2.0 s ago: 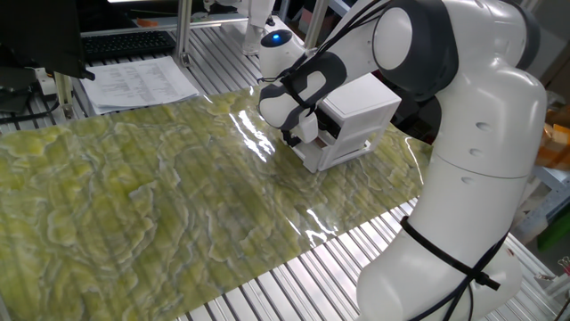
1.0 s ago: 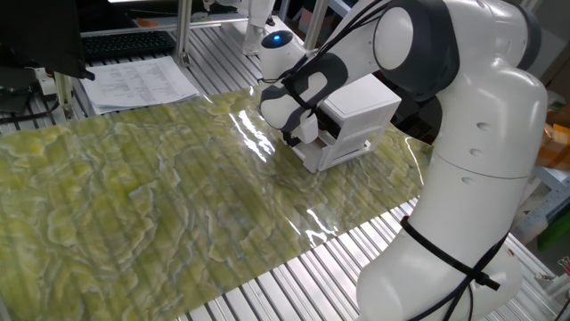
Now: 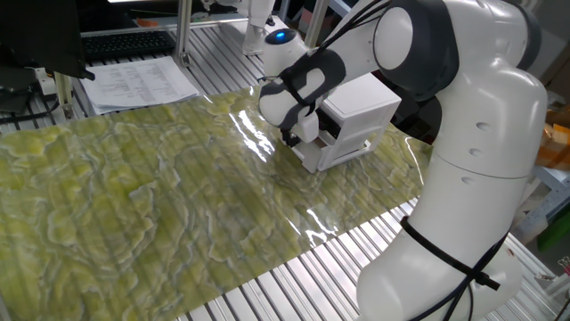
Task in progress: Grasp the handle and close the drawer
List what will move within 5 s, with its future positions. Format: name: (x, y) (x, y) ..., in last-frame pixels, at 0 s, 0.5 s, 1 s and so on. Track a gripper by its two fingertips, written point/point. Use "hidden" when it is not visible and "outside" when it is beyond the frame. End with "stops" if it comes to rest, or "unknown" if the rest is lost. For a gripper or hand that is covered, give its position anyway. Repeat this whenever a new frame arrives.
white plastic drawer cabinet: (345, 119) (345, 119) (345, 119) (346, 118) (348, 117) (349, 116) (352, 114) (355, 112) stops
translucent white drawer: (330, 139) (332, 139) (336, 137) (338, 136) (340, 134) (342, 133) (346, 131) (349, 129) (350, 129) stops
robot gripper: (293, 146)/(289, 143) (295, 146)/(292, 142) (298, 144)/(295, 141) (301, 142)/(297, 139) (303, 141)/(300, 137) (306, 139)/(302, 135) (310, 136)/(307, 133) (315, 134)/(311, 131) (317, 133)/(313, 129) (320, 131)/(316, 127) (322, 130)/(318, 127)

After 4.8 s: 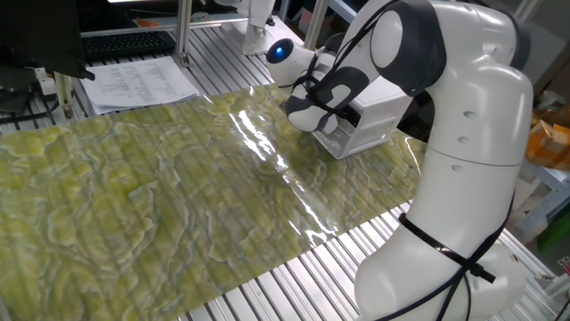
robot gripper: (322, 130)/(318, 127) (322, 130)/(319, 127) (321, 130)/(318, 127) (320, 130)/(317, 127) (320, 130)/(316, 127) (322, 134)/(312, 124) (325, 138)/(308, 119) (323, 138)/(305, 119) (317, 137)/(300, 117) stops

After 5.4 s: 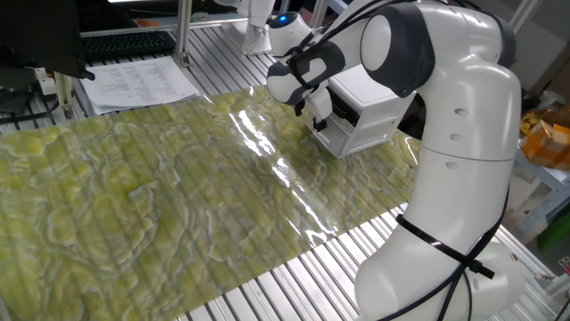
robot gripper: (318, 131)/(298, 116) (318, 130)/(302, 118) (317, 129)/(308, 122) (317, 128)/(308, 123) (317, 128)/(307, 123) (317, 128)/(307, 122) (315, 128)/(302, 119) (315, 130)/(296, 115) (316, 131)/(295, 114) (318, 132)/(297, 115) (322, 133)/(302, 116)

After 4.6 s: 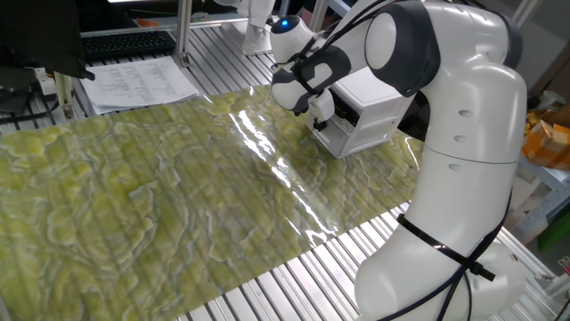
robot gripper: (319, 132)/(297, 115) (323, 133)/(303, 116) (326, 132)/(307, 115) (325, 133)/(307, 116) (325, 134)/(306, 117) (325, 135)/(306, 117) (324, 134)/(307, 118) (323, 132)/(309, 119) (319, 129)/(312, 122) stops

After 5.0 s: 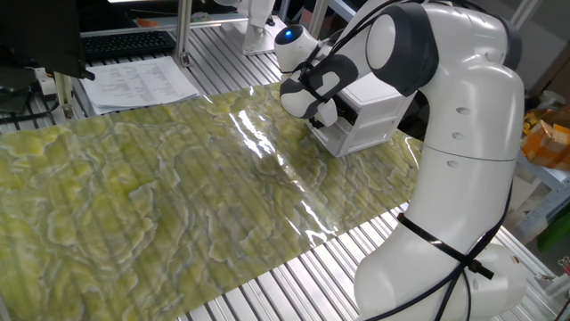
robot gripper: (318, 128)/(313, 123) (322, 130)/(318, 126) (325, 133)/(321, 128) (328, 134)/(324, 130) (329, 134)/(324, 130) stops

